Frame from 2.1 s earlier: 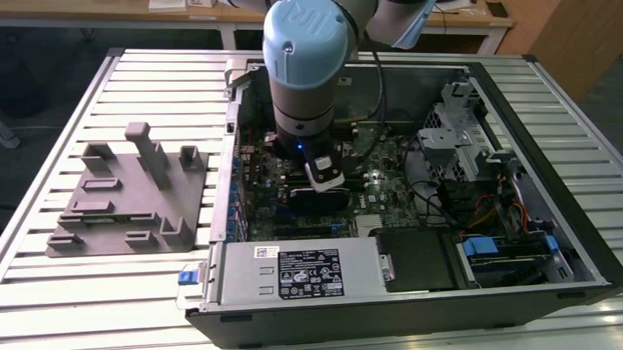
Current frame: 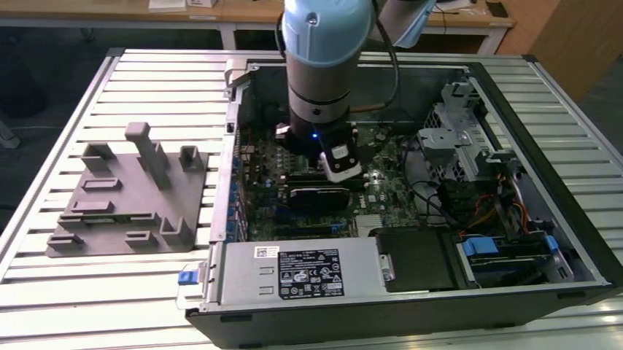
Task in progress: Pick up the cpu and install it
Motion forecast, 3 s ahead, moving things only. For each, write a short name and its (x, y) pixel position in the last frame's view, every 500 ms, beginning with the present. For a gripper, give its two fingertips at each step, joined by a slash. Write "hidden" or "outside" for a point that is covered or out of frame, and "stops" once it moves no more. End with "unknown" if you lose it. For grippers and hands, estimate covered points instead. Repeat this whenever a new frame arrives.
gripper: (313, 167)/(313, 167) (322, 166)/(322, 166) (325, 163)/(325, 163) (328, 162)/(328, 162) (331, 160)/(330, 160) stops

